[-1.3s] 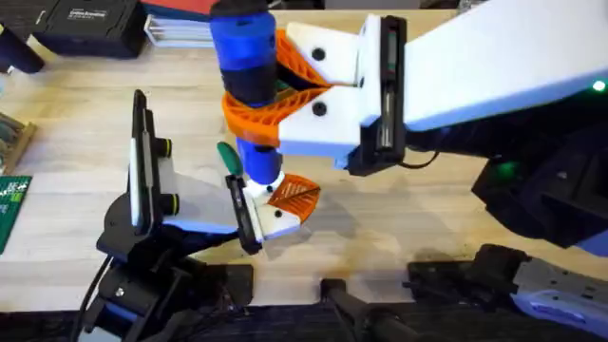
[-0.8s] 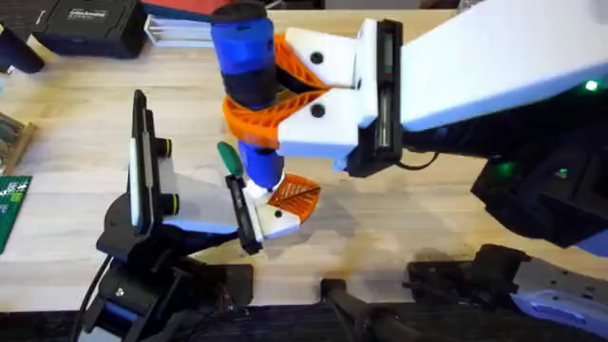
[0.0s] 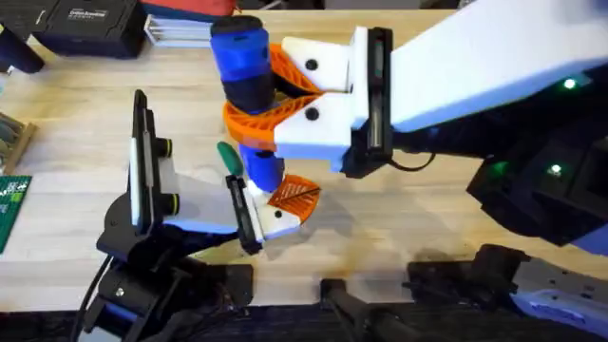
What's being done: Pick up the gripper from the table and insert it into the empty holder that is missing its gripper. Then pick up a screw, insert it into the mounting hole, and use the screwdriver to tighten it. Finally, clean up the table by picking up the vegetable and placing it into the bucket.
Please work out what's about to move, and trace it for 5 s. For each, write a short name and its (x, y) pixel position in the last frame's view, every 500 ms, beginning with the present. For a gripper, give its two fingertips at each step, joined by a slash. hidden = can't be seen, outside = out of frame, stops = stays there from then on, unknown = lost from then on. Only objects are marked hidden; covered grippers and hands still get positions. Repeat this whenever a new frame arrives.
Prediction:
blue electric screwdriver: (248, 102) (248, 87) (249, 69) (299, 47) (382, 13) hidden (430, 97) stops
left gripper: (320, 187)/(320, 190) (320, 187)/(320, 190) (320, 187)/(320, 190) (320, 187)/(320, 190) (320, 187)/(320, 190) (320, 187)/(320, 190) (320, 187)/(320, 190) (320, 187)/(320, 190) (320, 187)/(320, 190) (300, 161)/(324, 199) (246, 114)/(297, 143)
right gripper: (230, 90)/(224, 107) (228, 78)/(221, 97) (226, 65)/(219, 84) (280, 30)/(272, 48) (390, 26)/(381, 46) (418, 56)/(411, 88) (416, 75)/(408, 118) (433, 83)/(407, 127) (450, 91)/(407, 135) (447, 127)/(399, 148) (440, 130)/(395, 148)

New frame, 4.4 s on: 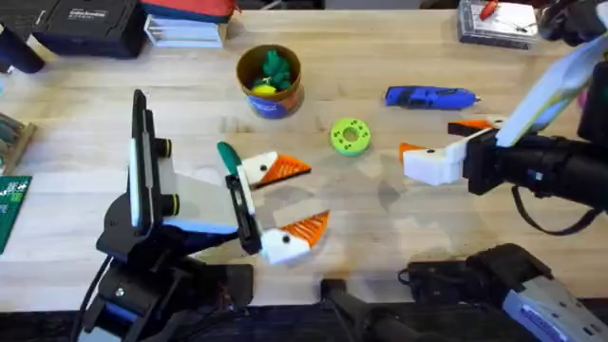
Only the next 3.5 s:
green toy cucumber: (230, 159) (230, 159) hidden (230, 159) (228, 159) (230, 133) (239, 67) (247, 63)
left gripper: (311, 170)/(330, 210) (257, 123)/(303, 154) (209, 111)/(268, 121) (199, 145)/(257, 135) (208, 168)/(248, 147) (220, 133)/(239, 124) (227, 61)/(249, 53) (228, 55)/(271, 43)

